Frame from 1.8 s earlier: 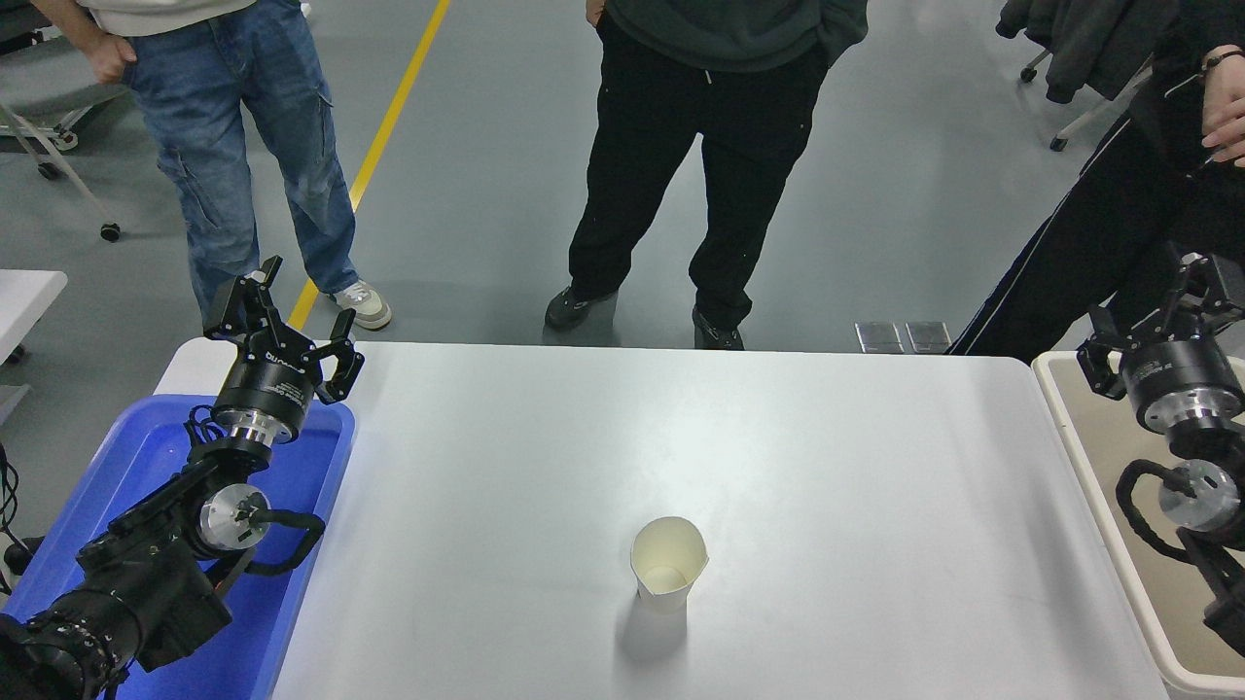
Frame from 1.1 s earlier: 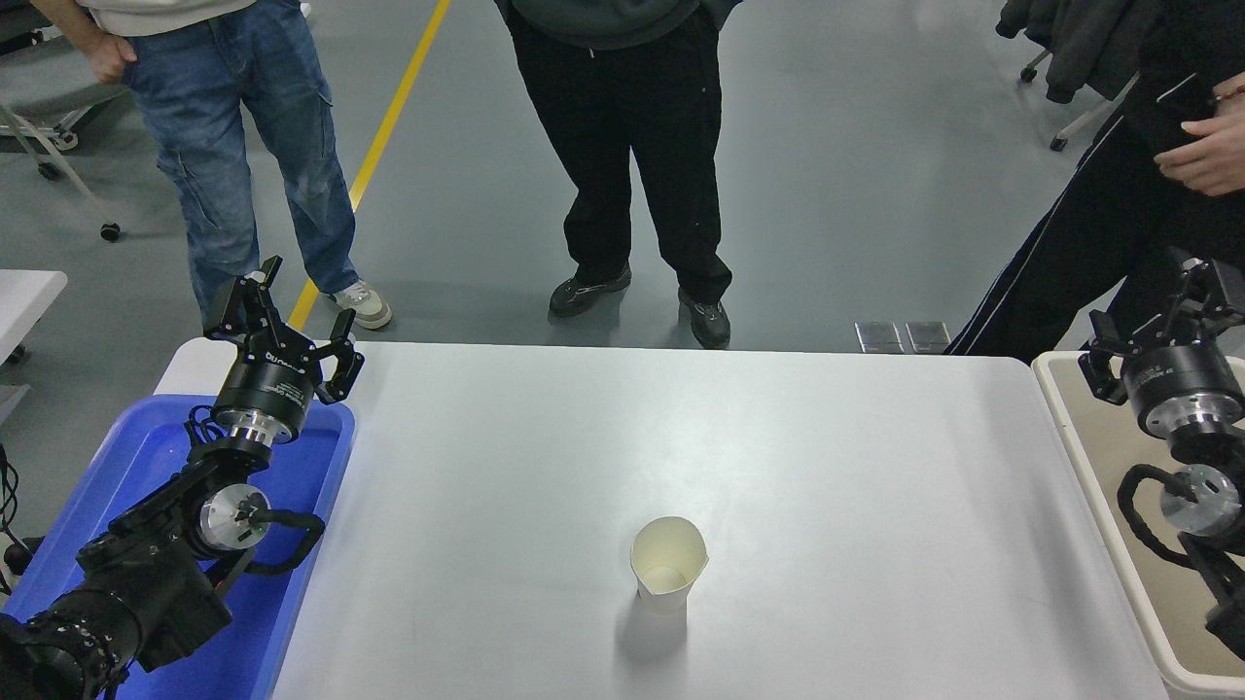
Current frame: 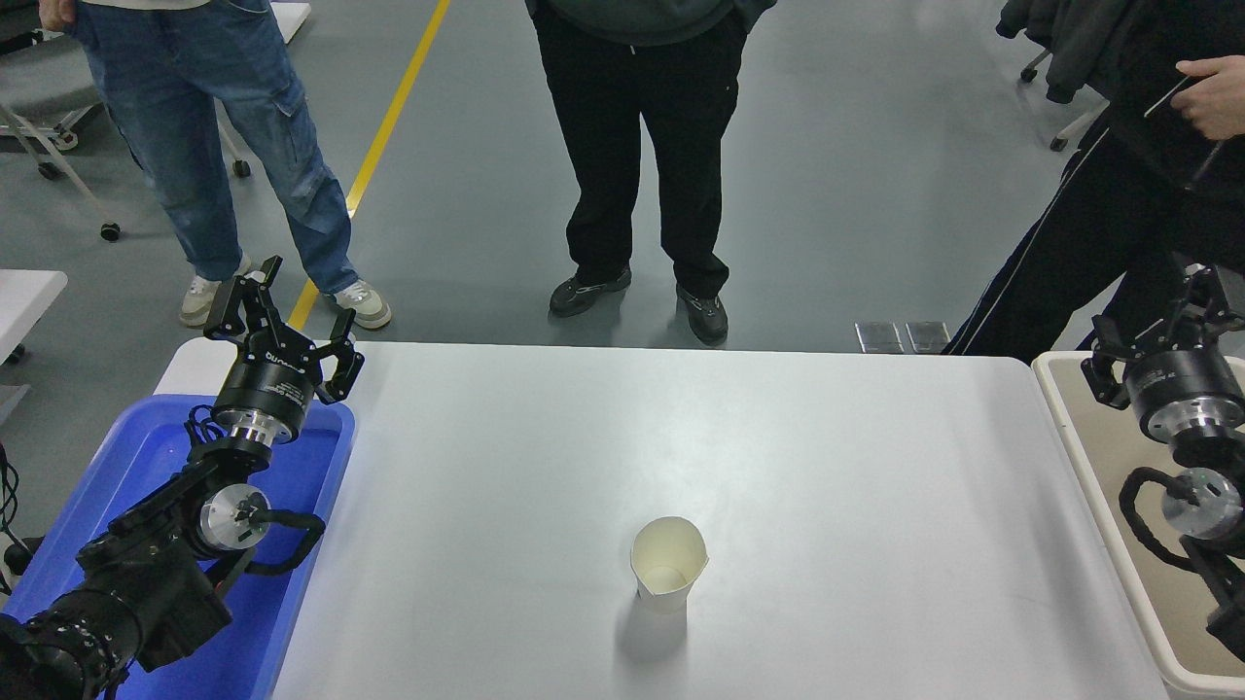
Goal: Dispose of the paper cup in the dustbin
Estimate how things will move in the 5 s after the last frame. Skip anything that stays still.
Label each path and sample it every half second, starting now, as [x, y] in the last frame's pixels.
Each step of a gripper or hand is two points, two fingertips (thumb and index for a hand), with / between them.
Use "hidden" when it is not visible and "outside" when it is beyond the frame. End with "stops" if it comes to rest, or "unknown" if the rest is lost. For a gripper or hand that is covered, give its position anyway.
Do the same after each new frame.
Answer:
white paper cup: [667, 562] [667, 562] [667, 562] [667, 562] [667, 562] [667, 562] [667, 562] [667, 562] [667, 562] [671, 556] [682, 531]
hand of person in jeans: [74, 17]/[60, 31] outside outside [138, 4]/[156, 17] [135, 4]/[156, 19] stops
robot's right gripper: [1185, 250]/[1111, 307] [1074, 232]/[1038, 298] [936, 235]/[954, 293] [833, 339]/[882, 370] [744, 466]/[805, 478] [698, 523]/[766, 527] [667, 547]/[737, 548] [657, 550]/[727, 552] [671, 556]/[704, 556] [692, 557]/[692, 557] [701, 527]/[701, 527]

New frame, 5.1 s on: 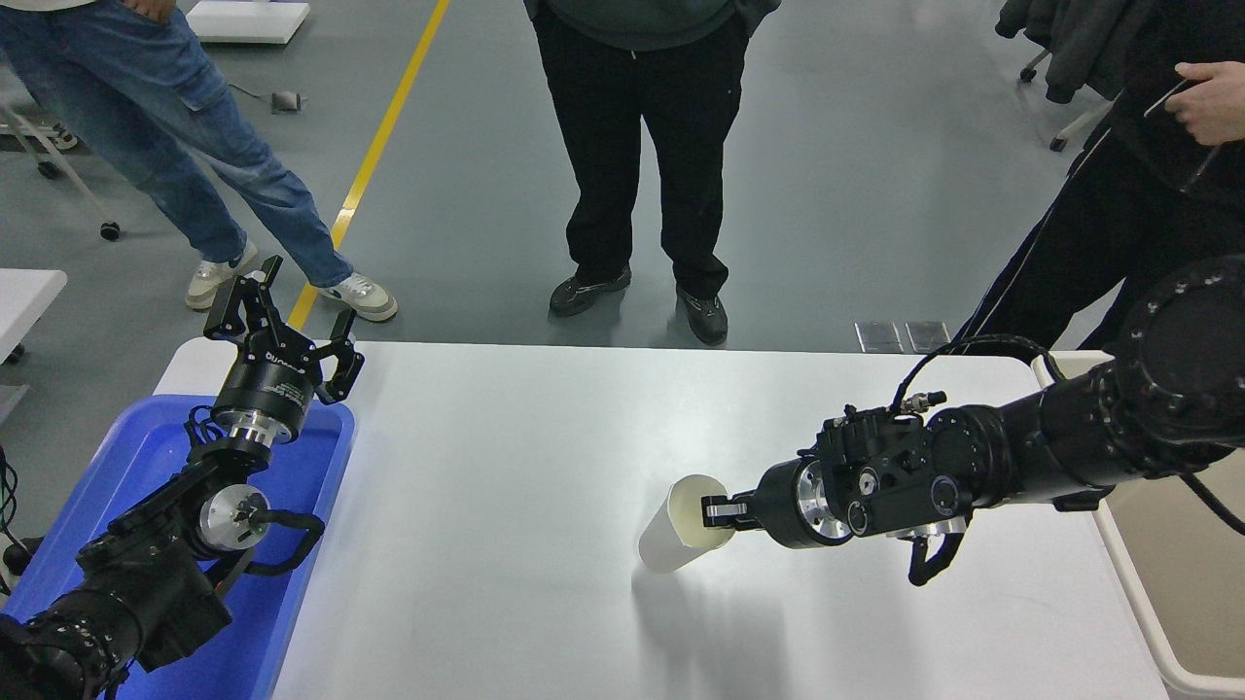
white paper cup: [685, 523] [708, 435] [732, 327] [856, 251] [1015, 227] hidden hidden hidden [1229, 490] [1233, 492] hidden
robot's right gripper: [705, 517]/[705, 517] [732, 427]/[732, 427] [759, 316]/[759, 316] [854, 260]/[854, 260] [1095, 238]/[1095, 238] outside outside outside outside outside outside

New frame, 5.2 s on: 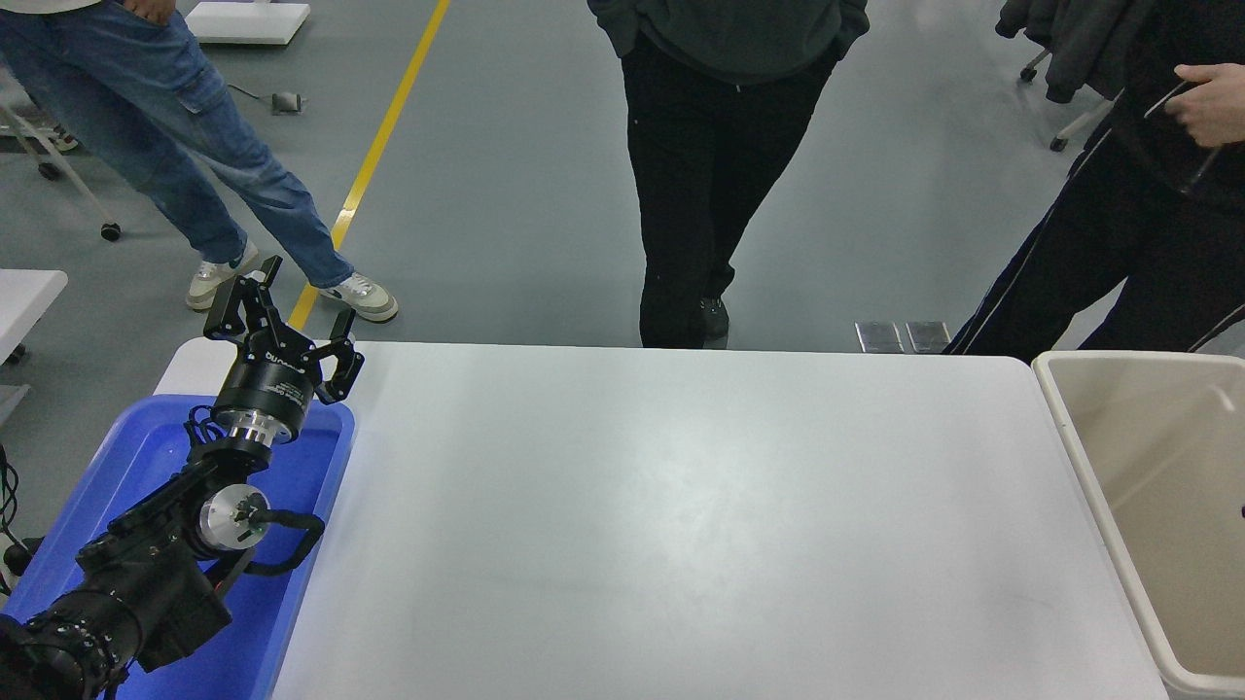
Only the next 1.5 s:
left hand of person in black tracksuit: outside [1231, 163]/[1212, 171] [1155, 209]/[1141, 202] [1117, 191]/[1109, 207]
right hand of person in black tracksuit: [1175, 70]/[1165, 109] [1175, 174]/[1175, 201] [1137, 477]/[1133, 505] outside
hand of person in green sweatshirt: outside [873, 68]/[879, 86] [991, 256]/[974, 242] [1042, 248]/[1023, 240]
robot's right gripper: outside outside outside/[1223, 124] [1172, 163]/[1091, 226]

